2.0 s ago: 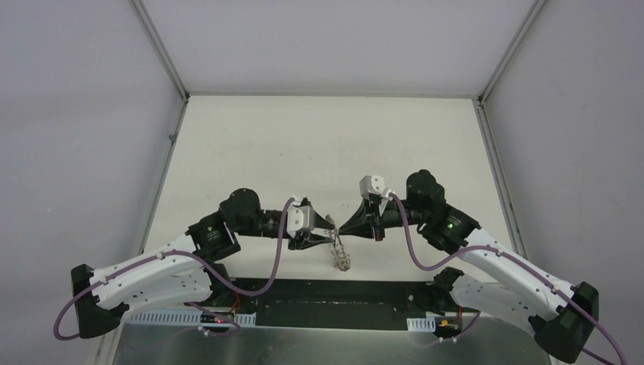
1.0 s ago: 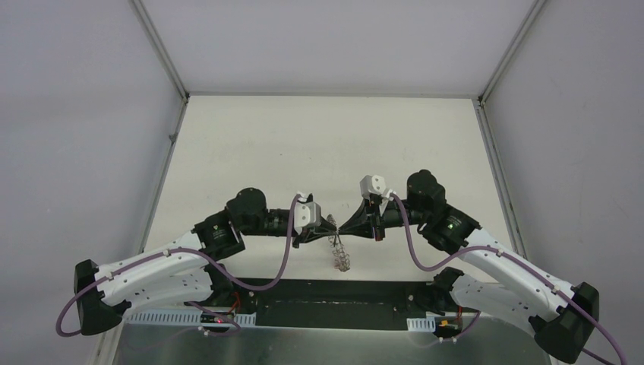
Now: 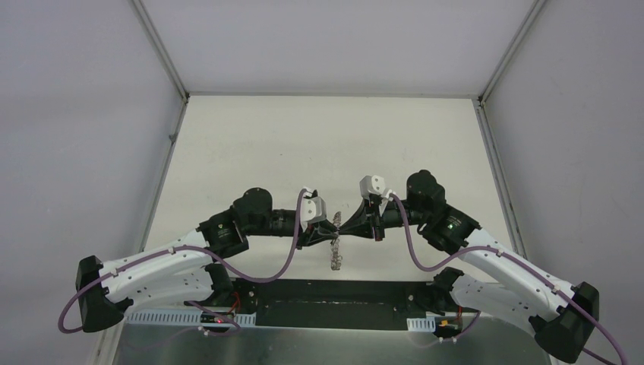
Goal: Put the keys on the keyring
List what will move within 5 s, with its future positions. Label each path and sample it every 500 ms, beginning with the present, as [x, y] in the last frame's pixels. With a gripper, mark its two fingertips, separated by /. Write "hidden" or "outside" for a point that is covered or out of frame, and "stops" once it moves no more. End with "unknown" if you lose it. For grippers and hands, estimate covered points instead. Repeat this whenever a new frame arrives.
metal disc with keyrings: [336, 241] [336, 243] [321, 240] [309, 234] [311, 235] [314, 237] [320, 228] stops
red-headed key: hidden hidden [313, 270] [304, 259] [321, 259] [321, 264] [315, 255] [327, 256] [328, 257] [322, 257] [315, 253]
black-headed key: [333, 233] [332, 232] hidden hidden hidden hidden [316, 222] stops
robot's left gripper: [337, 230]/[338, 234] [336, 231]/[336, 231] [321, 229]/[321, 229] [310, 224]/[310, 224] [307, 227]/[307, 227] [309, 221]/[311, 231] [313, 213]/[318, 230] [315, 208]/[318, 223] [321, 211]/[323, 218] [320, 214]/[321, 219] [319, 218]/[319, 218]
robot's right gripper: [338, 232]/[338, 232] [337, 234]/[337, 227] [337, 237]/[338, 214] [322, 230]/[322, 217] [309, 224]/[309, 224] [312, 225]/[312, 225] [322, 217]/[322, 217] stops

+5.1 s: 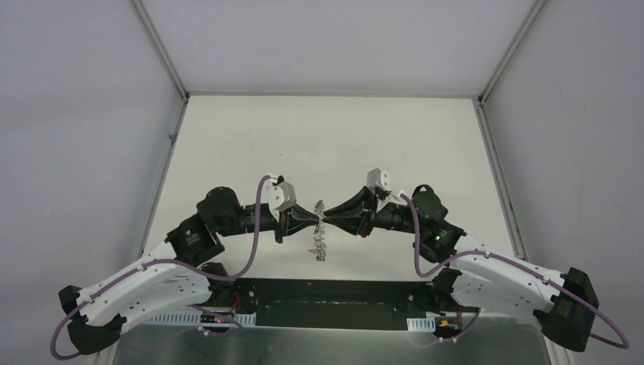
red-headed key: [314, 252] [318, 254] [310, 262] [311, 265] [320, 263] [319, 266] [313, 269] [315, 268] hidden hidden hidden
black-headed key: [318, 220] hidden hidden [305, 231] [305, 232] [305, 231] [308, 229] [313, 229] stops
robot's left gripper: [318, 218]/[318, 218] [313, 219]/[313, 219] [309, 223]/[309, 223] [309, 225]/[309, 225] [309, 225]/[309, 225] [309, 227]/[309, 227] [310, 215]/[312, 231] [308, 211]/[311, 231] [314, 217]/[315, 224] [317, 225]/[317, 226] [312, 226]/[312, 231]
robot's right gripper: [323, 218]/[323, 215] [324, 226]/[326, 207] [313, 228]/[313, 218] [311, 226]/[311, 222] [310, 227]/[309, 225] [308, 226]/[308, 226] [314, 223]/[314, 223] stops

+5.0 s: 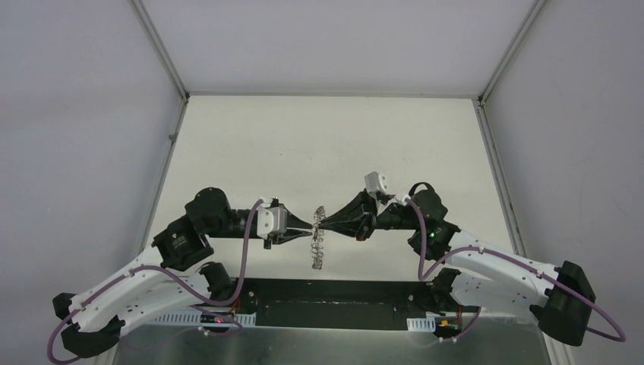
red-headed key: hidden hidden hidden hidden hidden hidden hidden [320, 263] [315, 263] [307, 263] [311, 260]
robot's right gripper: [318, 225]/[318, 225] [317, 224]/[317, 224] [317, 224]/[317, 224] [317, 224]/[317, 224] [317, 224]/[317, 224] [317, 224]/[317, 224] [317, 224]/[317, 224] [317, 224]/[317, 224] [317, 226]/[317, 220] [325, 233]/[326, 208] [314, 229]/[314, 220]

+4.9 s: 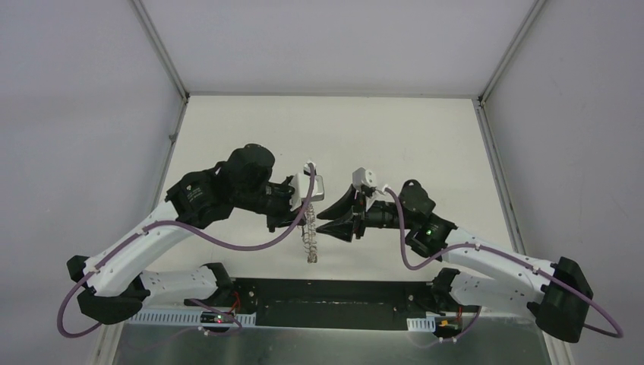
metal disc with keyrings: [310, 232] [308, 234] [308, 234] [312, 233] [316, 234] [317, 235] [317, 234] [316, 236] [310, 234] [303, 235] [295, 237]
red-headed key: [311, 260] [315, 261] [309, 263] [312, 262] [318, 265] [308, 258] [313, 261] [318, 264] [316, 262] [313, 264] [293, 268]
black-headed key: [303, 231] [301, 233] [303, 233] [309, 229] [313, 224] [314, 221] [313, 223] [311, 225] [305, 227] [297, 229] [290, 232]
robot's left gripper: [307, 222]/[307, 222] [304, 225]/[304, 225] [304, 226]/[304, 226] [302, 217]/[305, 233] [316, 208]/[320, 221] [317, 209]/[319, 220] [314, 214]/[316, 222] [317, 219]/[317, 219] [309, 222]/[309, 222] [298, 222]/[298, 222] [294, 226]/[294, 226]
robot's right gripper: [316, 229]/[316, 219] [309, 226]/[309, 220] [305, 226]/[305, 226] [315, 221]/[315, 221] [317, 219]/[317, 219] [318, 219]/[318, 219] [318, 219]/[318, 219] [318, 219]/[318, 219] [321, 228]/[322, 211] [307, 225]/[307, 216] [302, 227]/[301, 219]

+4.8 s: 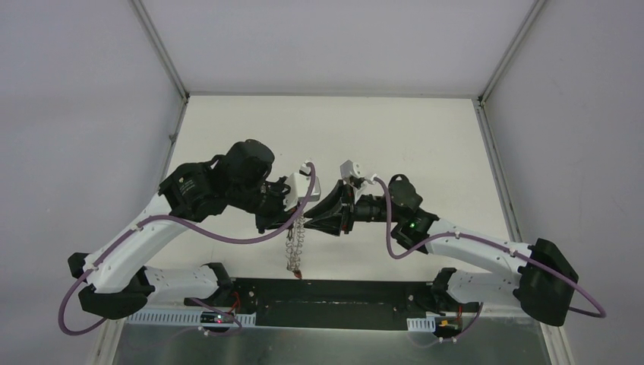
metal disc with keyrings: [296, 240] [293, 234] [296, 237] [301, 239] [308, 244] [311, 240] [311, 239] [310, 242] [312, 242] [314, 244] [309, 236]
red-headed key: [298, 274] [288, 261] [291, 264] [301, 269] [314, 275] [320, 269] [321, 267] [318, 270] [320, 270] [328, 271] [317, 265]
black-headed key: [290, 232] [290, 232] [290, 234] [297, 232] [302, 233] [304, 234] [303, 233] [303, 232] [306, 238] [307, 243] [306, 230]
robot's left gripper: [294, 226]/[294, 226] [293, 225]/[293, 225] [294, 226]/[294, 226] [295, 215]/[297, 229] [294, 211]/[297, 232] [306, 221]/[306, 227] [304, 226]/[304, 233] [302, 229]/[302, 229] [303, 230]/[303, 230] [307, 227]/[307, 237] [297, 211]/[307, 244]
robot's right gripper: [303, 225]/[303, 217] [297, 230]/[296, 223] [295, 230]/[295, 226] [297, 227]/[297, 227] [309, 227]/[309, 227] [309, 230]/[309, 230] [309, 229]/[309, 229] [309, 230]/[309, 230] [309, 229]/[309, 229] [308, 228]/[308, 228] [308, 224]/[308, 224]

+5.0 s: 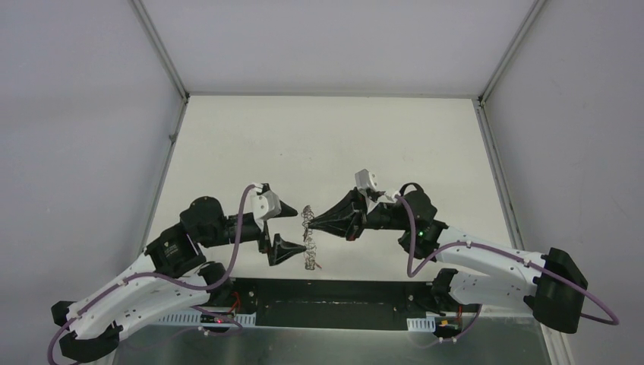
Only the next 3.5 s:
metal disc with keyrings: [309, 237] [317, 223] [346, 226] [344, 233] [342, 240] stops
red-headed key: [317, 266] [321, 248] [340, 257] [338, 261] stops
black-headed key: [306, 231] [311, 216] [345, 217] [336, 218] [327, 219] stops
robot's left gripper: [297, 212]/[307, 245] [279, 204]/[303, 220] [282, 208]/[309, 214] [283, 206]/[310, 205] [271, 204]/[296, 204] [278, 206]/[304, 207] [239, 188]/[267, 185] [219, 187]/[247, 185]
robot's right gripper: [308, 224]/[308, 224] [320, 211]/[320, 211] [347, 209]/[347, 209] [342, 218]/[342, 218] [332, 207]/[337, 204] [340, 189]/[361, 180] [406, 174]/[433, 177] [416, 185]/[444, 189]

